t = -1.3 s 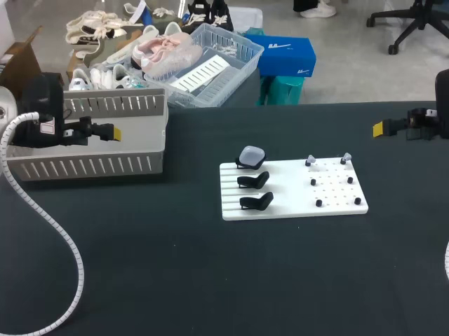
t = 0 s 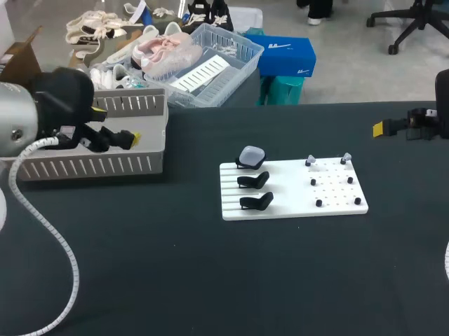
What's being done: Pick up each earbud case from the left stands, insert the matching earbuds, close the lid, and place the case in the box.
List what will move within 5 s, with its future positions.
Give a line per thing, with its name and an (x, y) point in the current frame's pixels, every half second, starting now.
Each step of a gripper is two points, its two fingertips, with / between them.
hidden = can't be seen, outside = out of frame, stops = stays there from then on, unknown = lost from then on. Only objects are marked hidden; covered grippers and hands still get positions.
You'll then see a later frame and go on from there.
robot's left gripper: (106, 118)/(138, 138) (137, 108)/(155, 142) (149, 104)/(154, 142) (155, 107)/(156, 145) (177, 124)/(181, 154) (198, 131)/(202, 161) (218, 134)/(223, 163) (235, 142)/(240, 170) (239, 147)/(245, 172) (242, 149)/(247, 174) (239, 148)/(244, 171)

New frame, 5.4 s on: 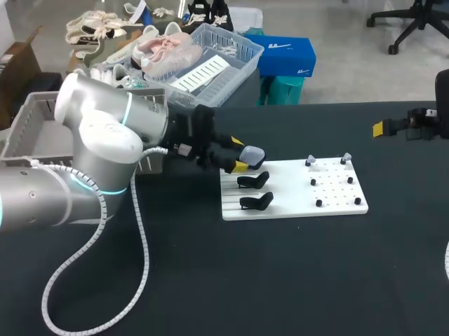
lavender earbud case: (252, 156) (252, 156) (252, 156) (252, 156) (252, 156) (252, 156) (252, 156) (252, 153) (250, 142) (247, 124) (258, 121)
robot's left gripper: (242, 149)/(246, 168) (243, 151)/(245, 165) (243, 152)/(246, 165) (246, 153)/(248, 165) (246, 155)/(248, 166) (246, 155)/(248, 165) (247, 156)/(248, 163) (247, 154)/(248, 161) (246, 142)/(246, 149) (240, 122)/(240, 131) (254, 122)/(255, 131)
robot's right gripper: (377, 133)/(407, 136) (377, 133)/(407, 136) (377, 133)/(407, 136) (377, 133)/(407, 136) (377, 133)/(407, 136) (377, 133)/(407, 136) (377, 133)/(407, 136) (377, 133)/(407, 136) (377, 133)/(407, 136) (370, 137)/(400, 138) (319, 147)/(347, 141)

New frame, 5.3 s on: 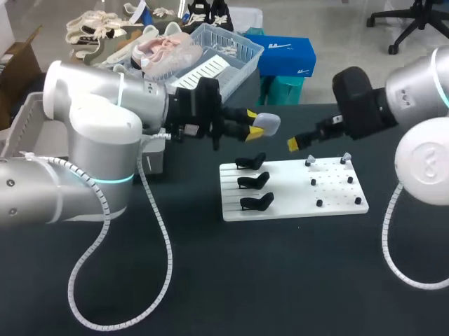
lavender earbud case: (267, 124) (269, 125) (269, 129) (269, 131) (260, 122) (260, 119) (272, 128) (278, 134) stops
robot's left gripper: (261, 123)/(262, 132) (263, 123)/(264, 133) (265, 128)/(266, 138) (265, 132)/(266, 142) (257, 122)/(257, 132) (250, 121)/(252, 131) (271, 130)/(273, 140) (273, 137)/(274, 147) stops
robot's right gripper: (292, 146)/(319, 137) (274, 140)/(299, 132) (274, 135)/(299, 128) (275, 131)/(299, 124) (287, 130)/(313, 122) (316, 159)/(344, 153) (331, 175)/(359, 170) (339, 178)/(367, 173) (350, 170)/(378, 158) (345, 162)/(372, 142) (336, 164)/(365, 143)

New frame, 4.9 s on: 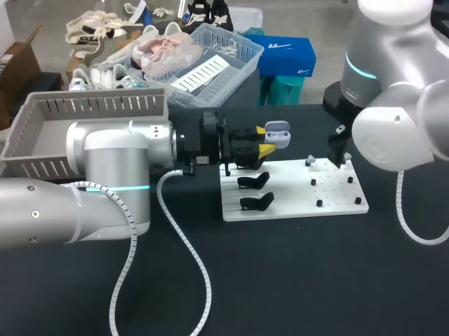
robot's right gripper: (338, 164)/(366, 142) (343, 169)/(371, 149) (350, 166)/(367, 154) (347, 163)/(360, 153) (345, 162)/(355, 155) (346, 164)/(354, 158) (347, 164)/(355, 158) (348, 162)/(352, 159) (348, 158)/(353, 155) (346, 157)/(350, 153) (349, 158)/(354, 155)

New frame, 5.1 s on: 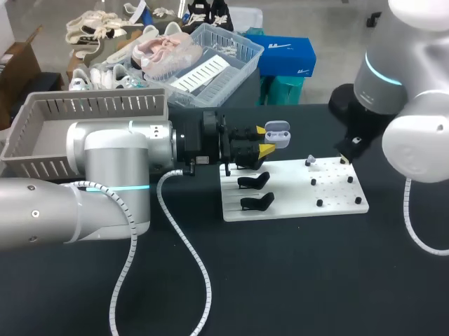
lavender earbud: hidden hidden (341, 153) (314, 142) (296, 136) (280, 130) (282, 129) stops
robot's right gripper: (349, 159)/(353, 156) (348, 165)/(355, 164) (338, 160)/(345, 160) (312, 148)/(320, 149) (291, 137)/(299, 138) (281, 133)/(288, 134) (283, 133)/(290, 134) (281, 130)/(288, 131) (283, 134)/(290, 135) stops

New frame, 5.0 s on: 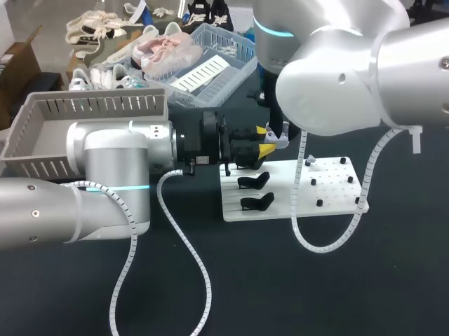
robot's right gripper: (284, 136)/(291, 138) (282, 138)/(289, 139) (282, 140)/(289, 142) (274, 136)/(296, 141) (272, 136)/(294, 141) (276, 140)/(301, 146) (282, 144)/(306, 151) (283, 141)/(308, 148) (291, 138)/(321, 145) (321, 150)/(355, 153) (327, 165)/(360, 166)

